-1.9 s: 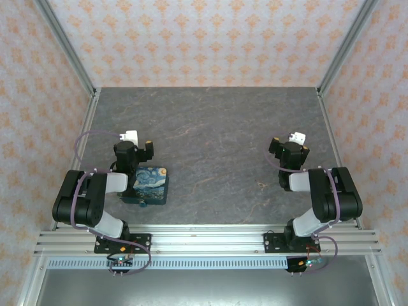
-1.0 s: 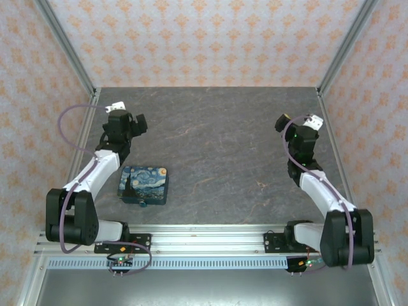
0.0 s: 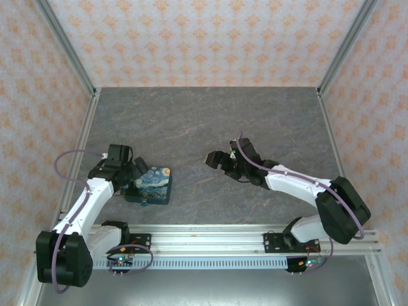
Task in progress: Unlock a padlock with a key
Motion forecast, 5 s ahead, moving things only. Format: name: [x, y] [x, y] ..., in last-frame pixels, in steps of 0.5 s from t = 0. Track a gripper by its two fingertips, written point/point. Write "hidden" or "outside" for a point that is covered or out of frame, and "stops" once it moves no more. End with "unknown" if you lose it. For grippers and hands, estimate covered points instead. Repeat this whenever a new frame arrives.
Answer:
Starry Night tin box: [147, 185] [180, 185] [192, 183] [199, 172] [206, 157] [208, 154] stops
small teal padlock: [145, 203] [178, 202] [189, 201] [197, 190] [205, 174] [207, 171] stops
robot's left gripper: [122, 181]/[142, 169] [158, 181]/[177, 172] [173, 178]/[192, 170] [181, 167]/[200, 160] [188, 152]/[207, 144] [179, 141]/[197, 132] [180, 151]/[200, 145] [191, 162]/[212, 158] [194, 161]/[215, 157] stops
robot's right gripper: [206, 163]/[220, 167] [207, 167]/[219, 171] [209, 175]/[216, 178] [215, 158]/[220, 160] [220, 142]/[226, 146] [224, 139]/[236, 148] [246, 166]/[262, 173] [247, 174]/[263, 179] [246, 182]/[258, 186] [245, 185]/[256, 188] [248, 187]/[256, 188]

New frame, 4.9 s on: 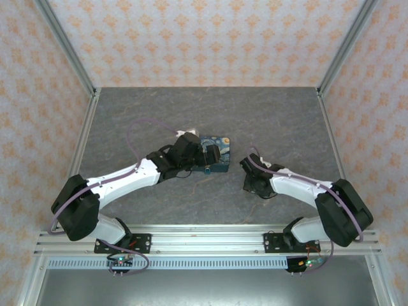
small brass key: hidden hidden hidden hidden [222, 162] [220, 157] [216, 150] [215, 150] [214, 149] [212, 141] [213, 132]
robot's left gripper: [196, 158]/[217, 154] [190, 153]/[212, 147] [183, 154]/[205, 148] [187, 156]/[209, 151] [195, 153]/[214, 148] [208, 150]/[221, 145] [214, 148]/[221, 144] [217, 147]/[221, 144] [219, 145]/[219, 145] [212, 144]/[213, 144] [214, 131]/[214, 131]
robot's right gripper: [247, 187]/[256, 188] [250, 185]/[250, 185] [247, 184]/[247, 184] [237, 181]/[237, 181] [227, 169]/[227, 169] [219, 155]/[219, 155] [217, 151]/[217, 151] [217, 150]/[217, 150] [217, 151]/[217, 151] [227, 137]/[232, 141] [221, 128]/[224, 133]

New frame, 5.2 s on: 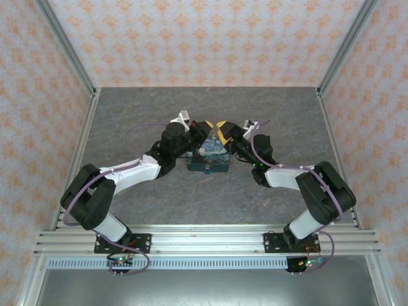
small brass key: [215, 128] [214, 128] [213, 128] [212, 128] [210, 129] [208, 132] [207, 133] [213, 136] [218, 143] [221, 146] [222, 143]
robot's left gripper: [214, 127]/[214, 127] [213, 123]/[213, 123] [213, 124]/[213, 124] [213, 124]/[213, 124] [212, 124]/[212, 124] [209, 128]/[209, 128] [207, 129]/[209, 127] [190, 140]/[202, 128] [181, 175]/[200, 173] [189, 181]/[208, 184] [198, 171]/[215, 174]
robot's right gripper: [216, 126]/[218, 131] [214, 126]/[215, 130] [211, 128]/[212, 131] [210, 129]/[211, 131] [210, 130]/[210, 131] [208, 133]/[208, 133] [208, 133]/[208, 133] [213, 137]/[213, 137] [224, 141]/[224, 141] [221, 149]/[221, 149] [222, 143]/[222, 143]

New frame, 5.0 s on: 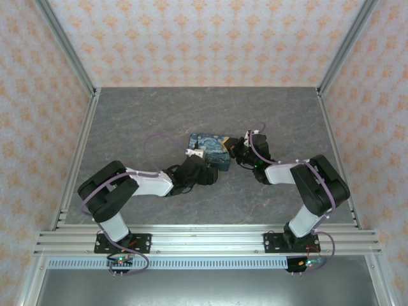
Starry Night tin box: [210, 152] [211, 149] [213, 147] stops
robot's left gripper: [198, 171]/[215, 174] [205, 163]/[222, 166] [214, 163]/[229, 165] [214, 162]/[227, 159] [214, 162]/[225, 158] [214, 163]/[223, 158] [217, 164]/[224, 159] [213, 164]/[220, 158] [213, 164]/[219, 159] stops

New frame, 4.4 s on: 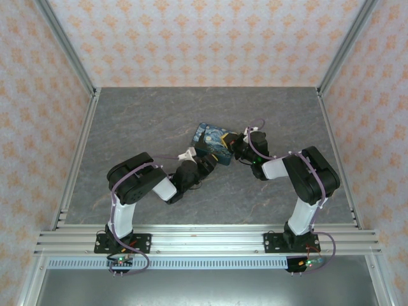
small brass key: [221, 138] [221, 138] [221, 138] [222, 137] [223, 137] [220, 160] [217, 167] stops
robot's left gripper: [213, 164]/[218, 160] [213, 164]/[217, 161] [213, 164]/[217, 161] [215, 162]/[216, 161] [211, 163]/[212, 163] [210, 166]/[211, 166] [209, 168]/[210, 168] [208, 166]/[209, 166] [208, 162]/[208, 161] stops
robot's right gripper: [221, 138]/[221, 138] [221, 138]/[221, 138] [221, 137]/[221, 137] [220, 137]/[220, 137] [222, 136]/[222, 136] [220, 164]/[220, 164] [219, 169]/[219, 169] [220, 164]/[220, 164] [223, 162]/[223, 162] [220, 167]/[220, 167] [218, 168]/[218, 168]

